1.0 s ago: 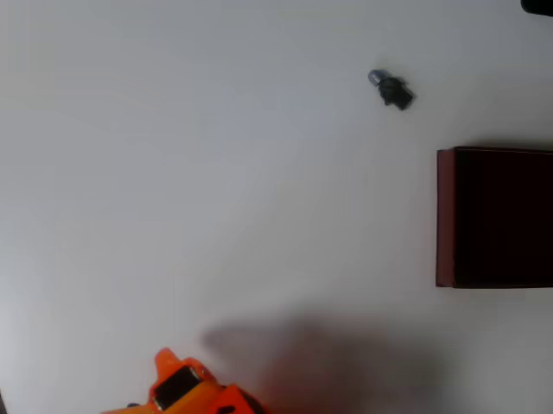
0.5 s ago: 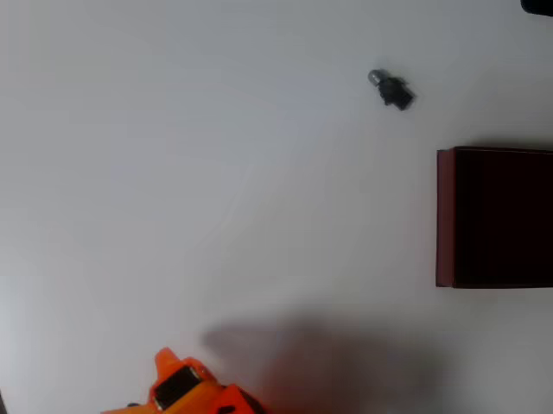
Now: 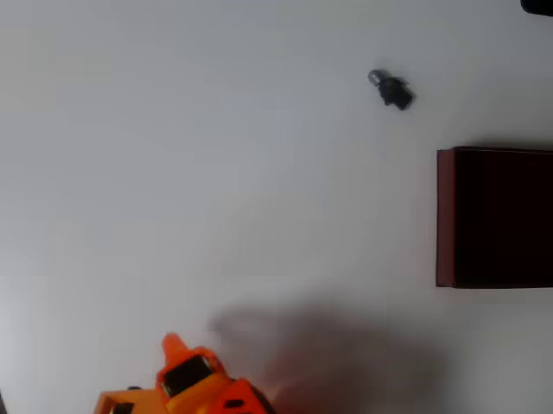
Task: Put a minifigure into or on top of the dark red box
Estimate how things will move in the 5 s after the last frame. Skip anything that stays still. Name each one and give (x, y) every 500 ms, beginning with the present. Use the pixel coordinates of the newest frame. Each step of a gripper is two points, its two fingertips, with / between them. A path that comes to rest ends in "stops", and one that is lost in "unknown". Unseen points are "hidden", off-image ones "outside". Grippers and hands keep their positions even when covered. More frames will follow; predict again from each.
gripper: (172, 336)/(171, 335) (165, 256)/(165, 256) (258, 194)/(261, 188) (334, 158)/(353, 139) (379, 119)/(405, 98) (402, 103)/(426, 80) (403, 106)/(427, 84) (400, 103)/(424, 81) (384, 107)/(406, 86) (388, 115)/(411, 96) (393, 125)/(414, 111)

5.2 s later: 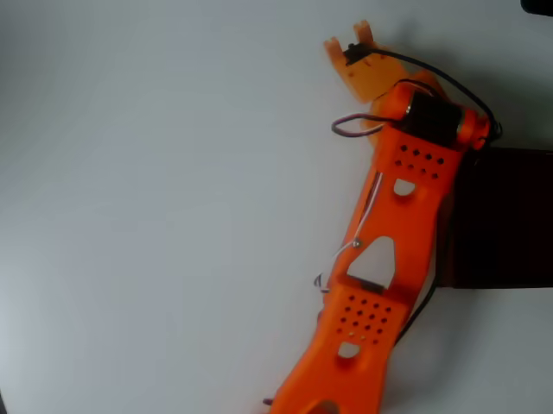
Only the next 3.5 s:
gripper: (390, 125)/(411, 112) (387, 123)/(410, 109) (383, 117)/(394, 110) (389, 125)/(396, 120) (512, 218)/(521, 216) (499, 237)/(523, 230) (290, 210)/(290, 203) (132, 357)/(132, 357)

